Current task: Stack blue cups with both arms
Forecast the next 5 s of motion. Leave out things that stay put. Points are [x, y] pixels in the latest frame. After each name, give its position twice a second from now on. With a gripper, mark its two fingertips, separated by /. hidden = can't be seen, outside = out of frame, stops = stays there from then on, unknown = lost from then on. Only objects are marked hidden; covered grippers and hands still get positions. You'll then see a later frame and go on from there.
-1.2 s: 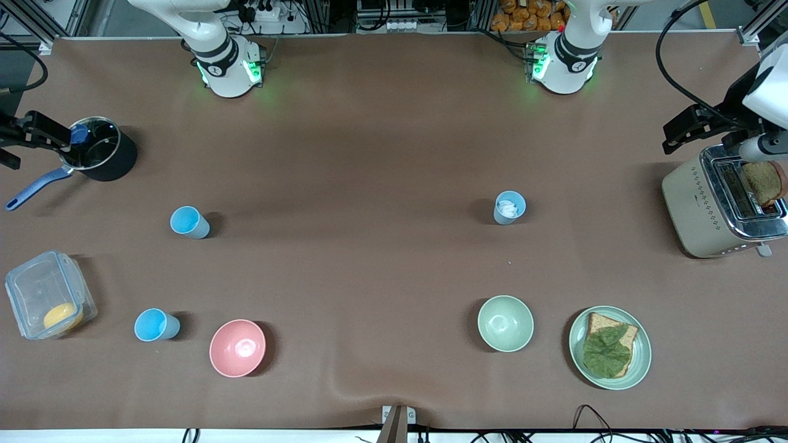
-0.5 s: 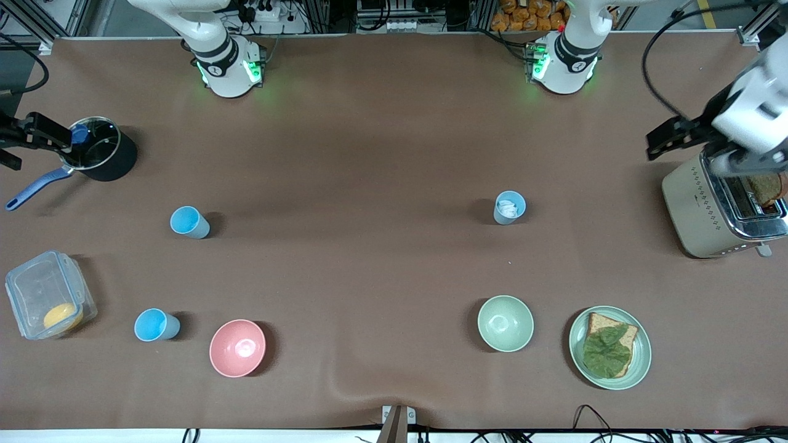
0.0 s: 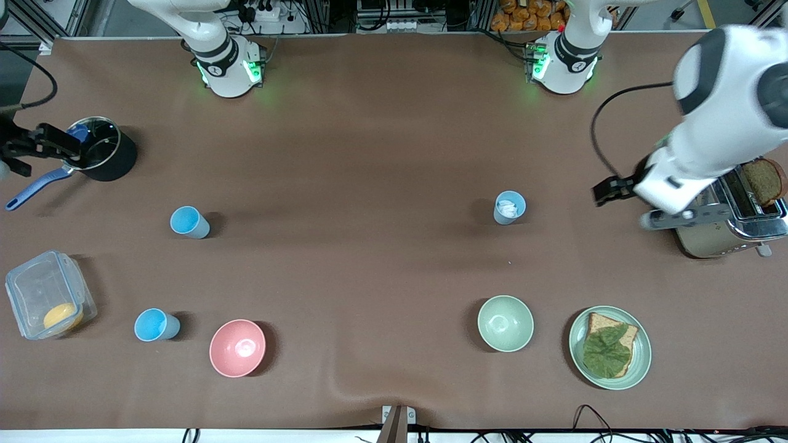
blue cup with white contents: [510, 207] [510, 207] [510, 207] [510, 207] [509, 207] [457, 200] [401, 192] [372, 188] stops
empty blue cup: [190, 223] [190, 223] [190, 223] [190, 223] [190, 223] [190, 223] [190, 223] [194, 219] [204, 213] [214, 206] [270, 191]
robot's left gripper: [599, 203]/[643, 198] [541, 208]/[577, 203] [513, 209]/[546, 205] [515, 206]/[537, 203] [520, 206]/[523, 206] [470, 196]/[471, 196] [400, 188]/[401, 187] [380, 185]/[380, 185] [380, 188]/[384, 187] [374, 196]/[402, 187] [466, 192]/[505, 176]
robot's right gripper: [33, 172]/[84, 165] [93, 212]/[137, 202] [103, 221]/[145, 213] [120, 221]/[158, 214] [129, 222]/[163, 217] [152, 222]/[183, 217] [161, 222]/[188, 218] [179, 220]/[184, 220] [180, 221]/[181, 221] [195, 209]/[196, 209] [262, 190]/[264, 190]

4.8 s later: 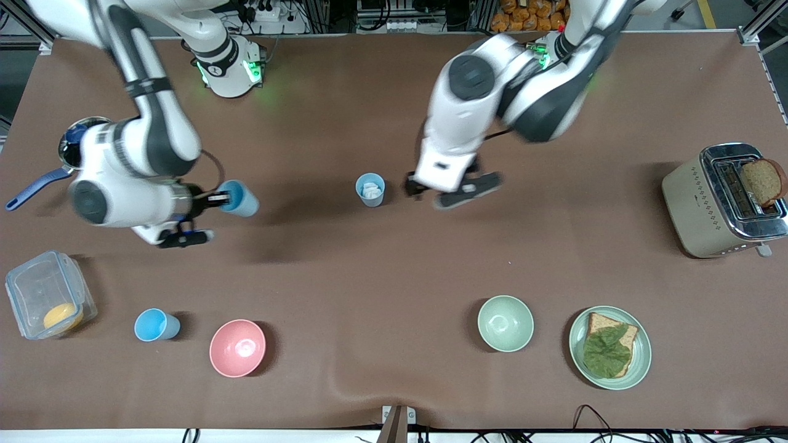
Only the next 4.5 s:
empty blue cup: [238, 198] [306, 184] [353, 178] [359, 179] [364, 179] stops
robot's left gripper: [415, 197]/[452, 182] [523, 186]/[565, 169] [604, 178]/[652, 166] [648, 155]/[701, 147] [662, 145]/[716, 138] [665, 142]/[715, 135] [658, 141]/[708, 135] [657, 140]/[708, 134] [659, 135]/[711, 130] [662, 132]/[714, 126]
robot's right gripper: [226, 200]/[227, 200] [298, 183]/[299, 183] [342, 176]/[343, 177] [348, 174]/[349, 175] [354, 175]/[355, 175] [353, 175]/[358, 176] [334, 171]/[361, 179] [245, 182]/[279, 188] [127, 186]/[165, 183] [74, 138]/[120, 134]

